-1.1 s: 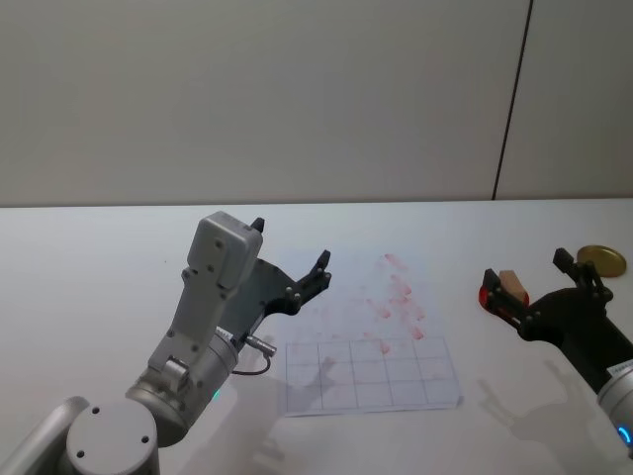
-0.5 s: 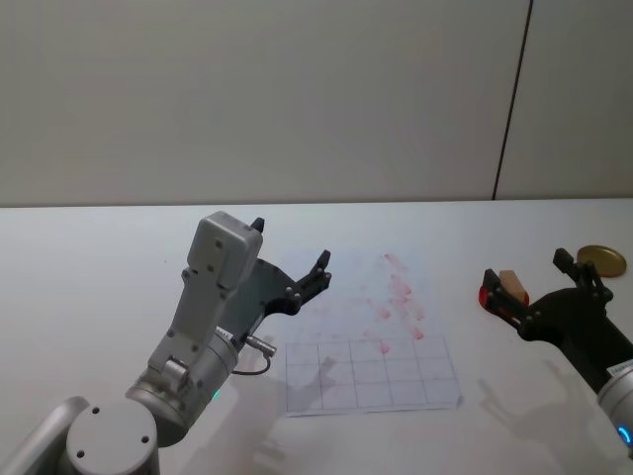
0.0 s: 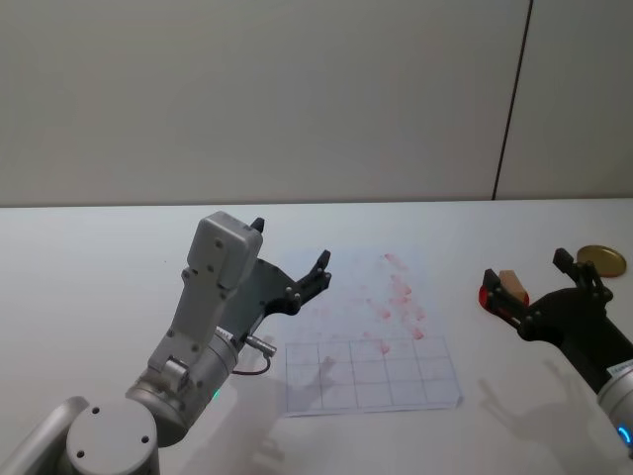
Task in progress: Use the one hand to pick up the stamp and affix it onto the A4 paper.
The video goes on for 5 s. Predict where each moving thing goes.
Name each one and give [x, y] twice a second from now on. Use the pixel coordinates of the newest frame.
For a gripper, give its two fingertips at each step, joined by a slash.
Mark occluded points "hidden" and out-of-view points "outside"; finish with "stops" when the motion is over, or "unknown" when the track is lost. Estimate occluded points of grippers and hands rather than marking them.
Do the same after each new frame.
wooden stamp: [510, 290] [510, 290] [510, 290] [510, 290] [510, 290] [512, 290] [515, 290] [494, 286] [468, 282] [441, 277] [424, 301]
robot's right gripper: [486, 279]/[551, 258] [490, 272]/[556, 252] [502, 264]/[567, 248] [502, 270]/[564, 259] [488, 281]/[546, 271] [485, 282]/[525, 275] [500, 284]/[514, 281] [499, 270]/[512, 268] [457, 243]/[470, 239] [424, 268]/[437, 263] [412, 300]/[424, 295]

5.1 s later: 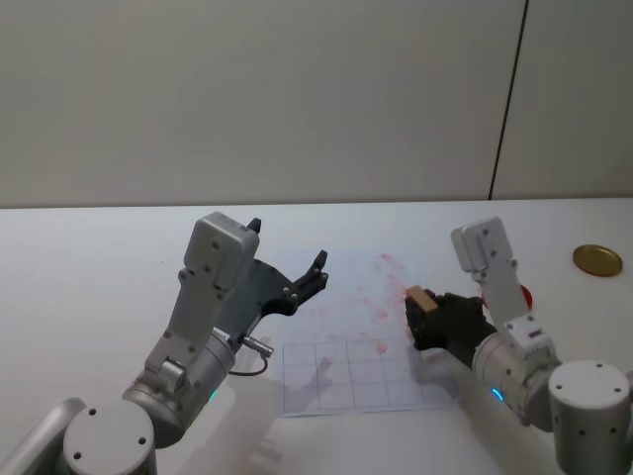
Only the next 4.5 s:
wooden stamp: [421, 307] [411, 327] [418, 332] [435, 294] [452, 257] [472, 231] [501, 250] [531, 268] [521, 278] [514, 285]
white paper with grid: [363, 328] [360, 327] [367, 330] [370, 324] [373, 319] stops
robot's right gripper: [409, 306]/[421, 301] [400, 328]/[411, 322] [407, 338]/[418, 332] [413, 333]/[425, 327] [420, 279]/[432, 274] [466, 221]/[480, 216] [518, 245]/[532, 241] [518, 269]/[531, 266] [496, 283]/[519, 277] [482, 269]/[530, 255]

